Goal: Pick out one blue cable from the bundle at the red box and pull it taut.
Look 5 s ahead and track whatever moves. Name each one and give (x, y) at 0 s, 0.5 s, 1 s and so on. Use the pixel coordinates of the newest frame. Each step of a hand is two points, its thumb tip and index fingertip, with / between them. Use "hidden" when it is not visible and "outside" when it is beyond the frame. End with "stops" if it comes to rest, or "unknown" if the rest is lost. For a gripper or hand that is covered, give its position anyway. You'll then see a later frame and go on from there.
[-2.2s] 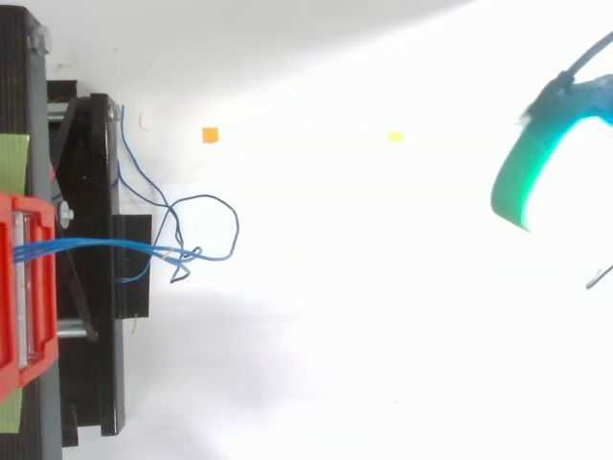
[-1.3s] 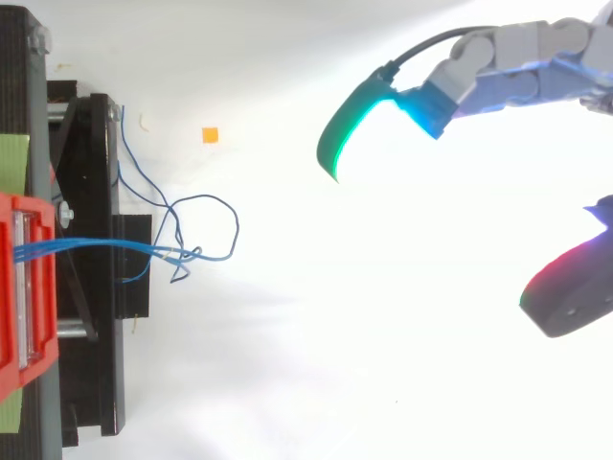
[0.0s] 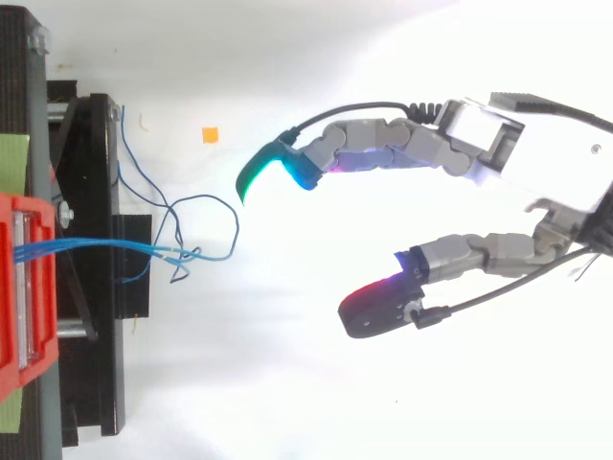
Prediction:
blue cable: (128, 248) (128, 248) (128, 248) (128, 248) (128, 248) (129, 250) (130, 251) (130, 250) (133, 252) (136, 248) (141, 242)
robot hand: (338, 303)/(258, 203) (285, 292)/(214, 200) (207, 307)/(145, 239) (197, 318)/(139, 268) (194, 319)/(134, 273) (194, 321)/(138, 282) (194, 323)/(141, 291) (188, 319)/(138, 292) (181, 313)/(141, 296) (182, 296)/(150, 291) (184, 279)/(159, 286)

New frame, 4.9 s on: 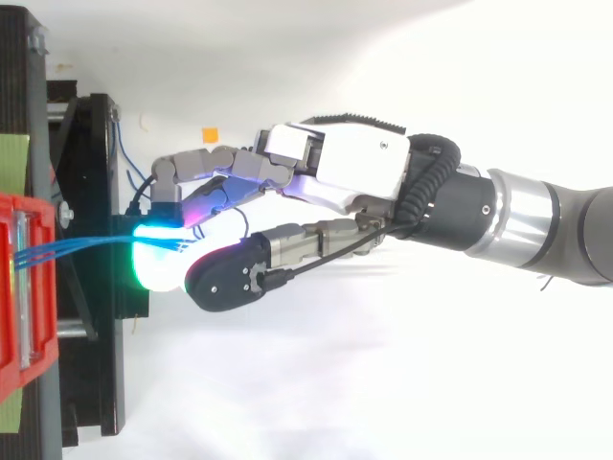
blue cable: (175, 241) (178, 240) (186, 233) (194, 227) (195, 225) (195, 225) (194, 229) (193, 232) (192, 236) stops
blue cable: (148, 240) (155, 239) (164, 234) (173, 229) (175, 227) (174, 227) (173, 231) (172, 233) (171, 237) stops
blue cable: (140, 242) (147, 241) (155, 236) (163, 231) (165, 229) (164, 229) (163, 233) (163, 235) (161, 239) stops
robot hand: (185, 280)/(159, 286) (178, 278)/(157, 288) (186, 275)/(167, 284) (194, 273)/(177, 279) (199, 274)/(179, 277) (196, 276)/(177, 276) (198, 276)/(175, 281) (195, 273)/(173, 283) (202, 297)/(168, 283) (201, 294)/(166, 284) (190, 274)/(167, 286)

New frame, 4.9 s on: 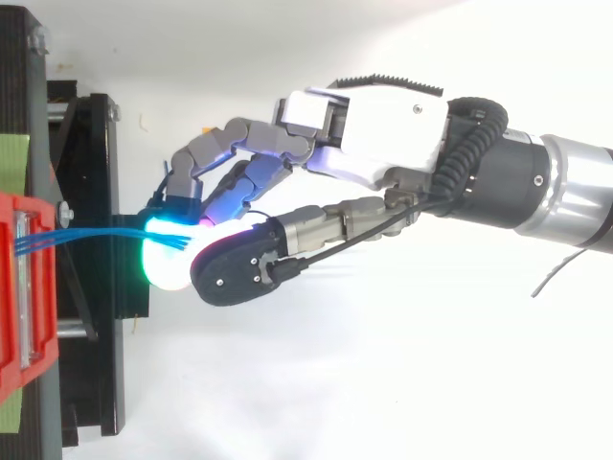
blue cable: (188, 237) (190, 240) (199, 238) (196, 234) (196, 233) (197, 232) (197, 227) (198, 222) (199, 219) (201, 218) (204, 217)
blue cable: (169, 239) (170, 241) (178, 240) (176, 235) (176, 235) (177, 235) (178, 230) (179, 224) (180, 222) stops
blue cable: (159, 241) (160, 243) (167, 241) (165, 236) (165, 237) (165, 241) (163, 246) (161, 252) stops
robot hand: (191, 270)/(168, 286) (190, 288)/(167, 286) (207, 310)/(179, 287) (194, 269)/(178, 283) (190, 260)/(178, 281) (192, 263)/(178, 278) (194, 255)/(180, 274) (196, 248)/(181, 269) (198, 250)/(184, 267) (200, 259)/(187, 266) (204, 274)/(190, 265)

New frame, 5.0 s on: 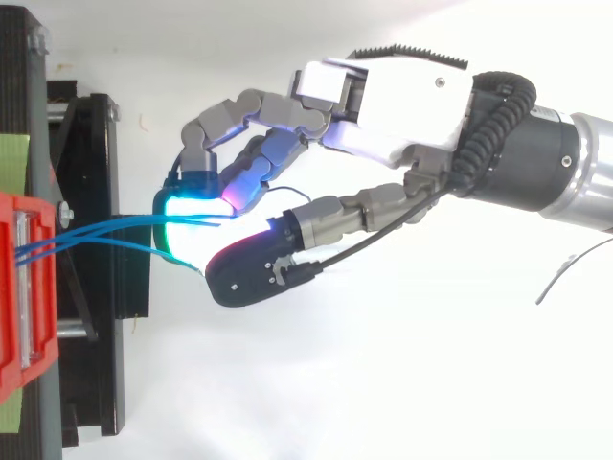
blue cable: (204, 217) (201, 217) (199, 217) (201, 217) (204, 218) (204, 220) (204, 221) (202, 229) (204, 229) (205, 228) (207, 217)
blue cable: (184, 221) (182, 221) (180, 220) (165, 243) (150, 266) (141, 264) (134, 256) (132, 261) stops
blue cable: (162, 254) (162, 254) (162, 254) (151, 262) (139, 270) (131, 265) (125, 258) (123, 264) stops
robot hand: (204, 274)/(190, 265) (206, 248)/(191, 264) (193, 239)/(191, 264) (203, 262)/(191, 264) (213, 285)/(191, 264) (206, 265)/(192, 264) (195, 234)/(194, 263) (197, 246)/(194, 263) (198, 251)/(193, 262) (200, 250)/(195, 261) (207, 249)/(197, 251)

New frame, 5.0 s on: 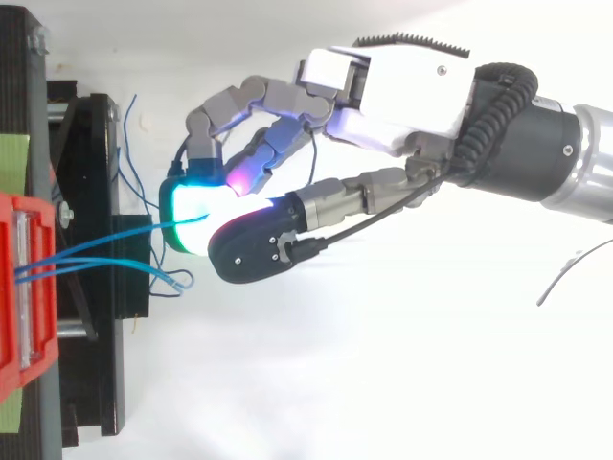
robot hand: (207, 249)/(197, 251) (215, 260)/(200, 248) (211, 234)/(199, 248) (206, 235)/(200, 246) (206, 236)/(200, 247) (207, 237)/(200, 247) (207, 238)/(201, 247) (209, 238)/(202, 248) (215, 244)/(203, 248) (211, 222)/(203, 246) (198, 196)/(203, 244)

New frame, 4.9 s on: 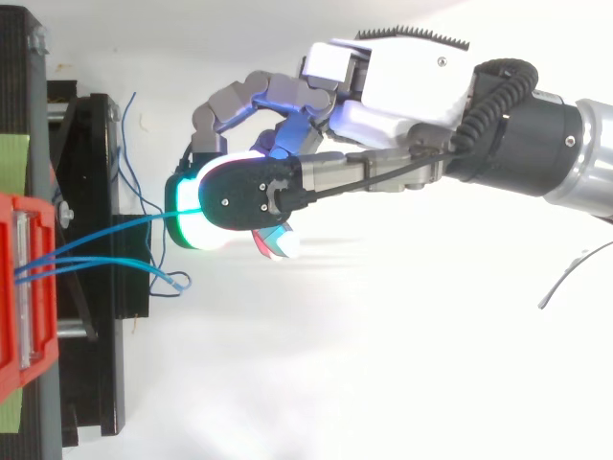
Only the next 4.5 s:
blue cable: (207, 210) (207, 216) (207, 222) (207, 226) (206, 226) (207, 228) (208, 230) (208, 227) (209, 223) (210, 219)
robot hand: (197, 194)/(203, 244) (202, 207)/(203, 244) (207, 222)/(204, 244) (208, 233)/(204, 244) (206, 236)/(202, 244) (211, 242)/(202, 246) (217, 249)/(204, 248) (217, 247)/(206, 246) (216, 243)/(210, 244) (215, 239)/(213, 241)

